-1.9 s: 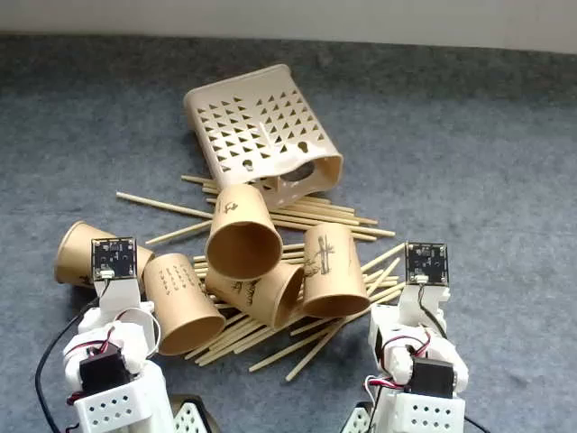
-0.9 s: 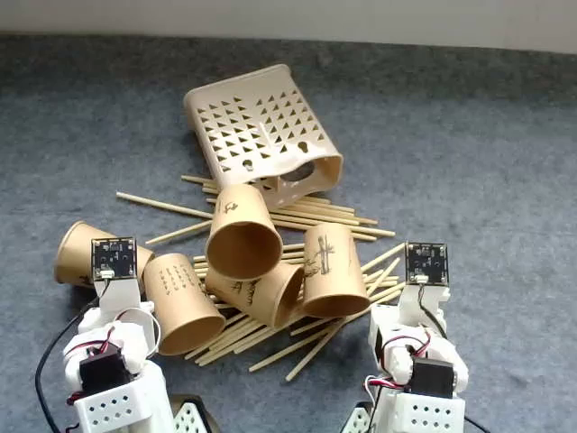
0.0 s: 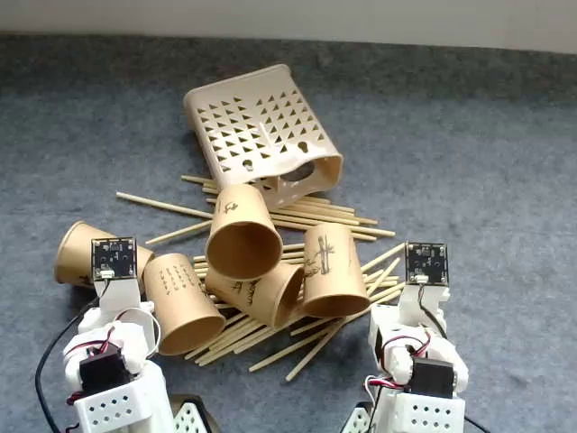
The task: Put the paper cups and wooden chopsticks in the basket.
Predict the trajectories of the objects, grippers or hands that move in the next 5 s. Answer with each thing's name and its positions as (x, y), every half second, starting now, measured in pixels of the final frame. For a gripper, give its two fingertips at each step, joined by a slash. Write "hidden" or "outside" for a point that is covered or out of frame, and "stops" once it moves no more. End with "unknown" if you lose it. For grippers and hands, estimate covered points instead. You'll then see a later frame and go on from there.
beige perforated plastic basket: (263, 135) (263, 135) (263, 135) (263, 135) (263, 135) (263, 135) (263, 135) (262, 134) (262, 132) (298, 143) (332, 150)
brown paper cup: (243, 233) (243, 233) (243, 233) (243, 233) (243, 233) (244, 233) (245, 233) (244, 233) (235, 234) (231, 241) (255, 216)
right gripper: (402, 305)/(411, 306) (405, 282)/(414, 281) (397, 241)/(407, 240) (371, 209)/(392, 204) (342, 179)/(375, 171) (337, 175)/(362, 168) (332, 171)/(349, 166) (329, 165)/(339, 161) (331, 152)/(340, 150) (359, 157)/(369, 156) (398, 162)/(407, 163)

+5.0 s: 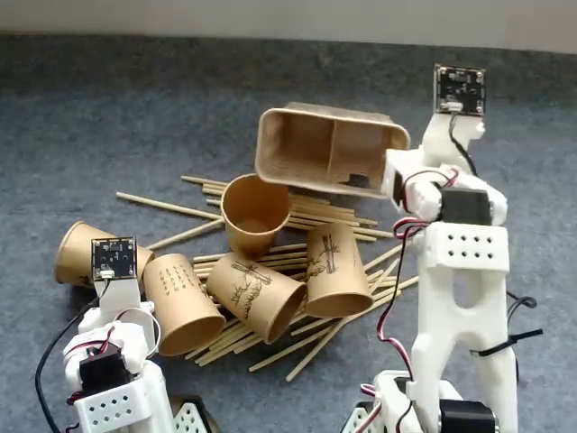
beige perforated plastic basket: (332, 150) (351, 147) (370, 145) (386, 144) stops
brown paper cup: (255, 216) (253, 216) (251, 216) (250, 216) (250, 216) (250, 216) (250, 216) (246, 217) (243, 214) (267, 178) (348, 137)
right gripper: (398, 162)/(407, 163) (412, 158)/(425, 160) (427, 154)/(443, 157) (433, 153)/(453, 156) (406, 164)/(435, 162) (327, 185)/(358, 175) (279, 206)/(309, 193) (267, 214)/(284, 206) (270, 210)/(279, 205) (298, 178)/(307, 174) (377, 143)/(387, 142)

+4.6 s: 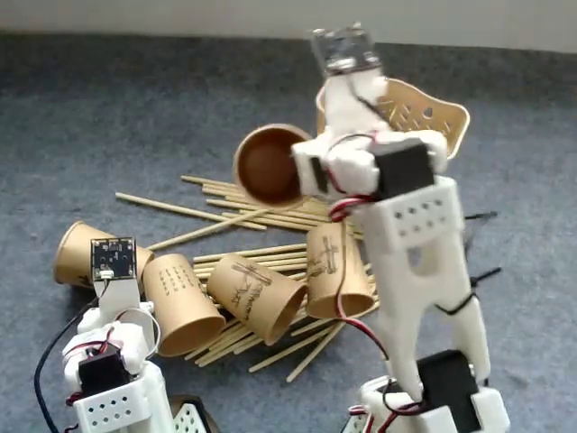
brown paper cup: (275, 167) (366, 130) (429, 108) (432, 116) (431, 122) (420, 120) (420, 131) stops
right gripper: (307, 169)/(316, 165) (395, 137)/(404, 136) (453, 117)/(463, 119) (456, 126)/(466, 128) (454, 132)/(467, 135) (441, 118)/(473, 125) (454, 116)/(484, 125) (435, 143)/(472, 152) (385, 220)/(417, 212) (349, 277)/(377, 259) (338, 290)/(362, 272)

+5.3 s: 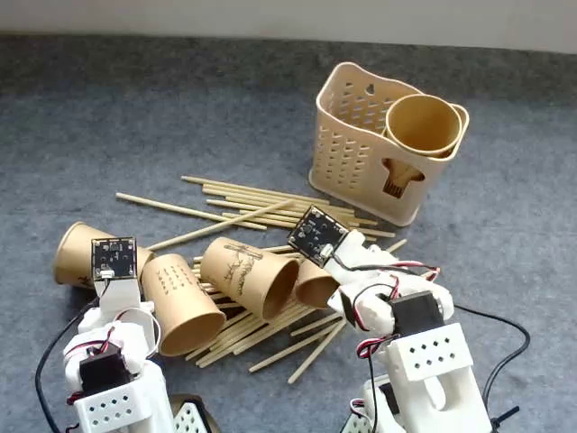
brown paper cup: (328, 262) (330, 258) (315, 247) (342, 196) (403, 151) (437, 124) (426, 146) (428, 151) (414, 136) (410, 126) (421, 122)
brown paper cup: (251, 277) (252, 274) (236, 276) stops
right gripper: (334, 281)/(355, 266) (345, 270)/(354, 263) (339, 251)/(348, 245) (371, 209)/(381, 204) (435, 179)/(447, 179) (472, 160)/(484, 161) (461, 170)/(472, 173) (459, 165)/(472, 170) (437, 135)/(451, 135) (436, 129)/(450, 132) (448, 126)/(460, 131)

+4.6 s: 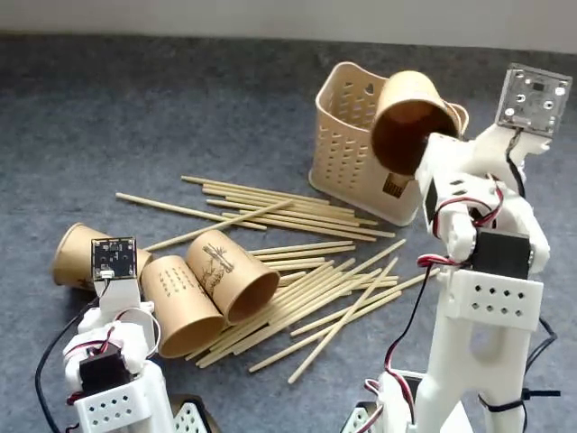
brown paper cup: (414, 124) (423, 122) (432, 119) (435, 117) (434, 115) (428, 103) (432, 106) (436, 109) (439, 122) (435, 120) (432, 115)
right gripper: (441, 129)/(453, 133) (450, 126)/(462, 130) (460, 122)/(471, 128) (455, 113)/(473, 120) (442, 99)/(470, 110) (435, 81)/(487, 88) (443, 96)/(480, 103) (451, 110)/(473, 118) (455, 122)/(473, 129) (444, 101)/(476, 114) (438, 86)/(479, 101)

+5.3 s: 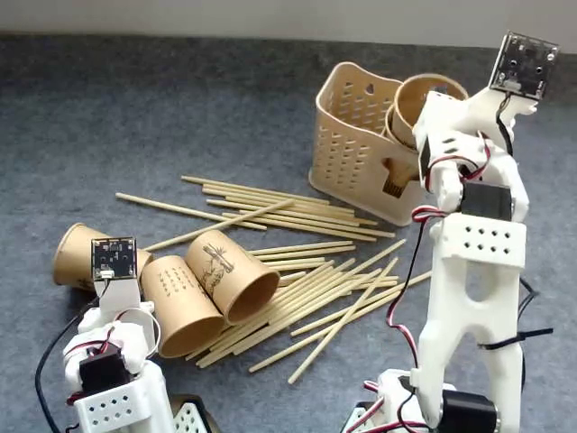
brown paper cup: (429, 115) (423, 125) stops
brown paper cup: (233, 277) (233, 277) (233, 277) (233, 277) (233, 277) (232, 277) (230, 279) (236, 277) (271, 248) (309, 202) (329, 144)
right gripper: (440, 88)/(480, 101) (435, 79)/(489, 92) (360, 148)/(408, 151) (290, 237)/(325, 216) (257, 292)/(286, 262) (249, 295)/(274, 270) (253, 290)/(265, 279) (261, 282)/(270, 275) (297, 252)/(307, 245) (338, 218)/(349, 212) (361, 165)/(373, 160)

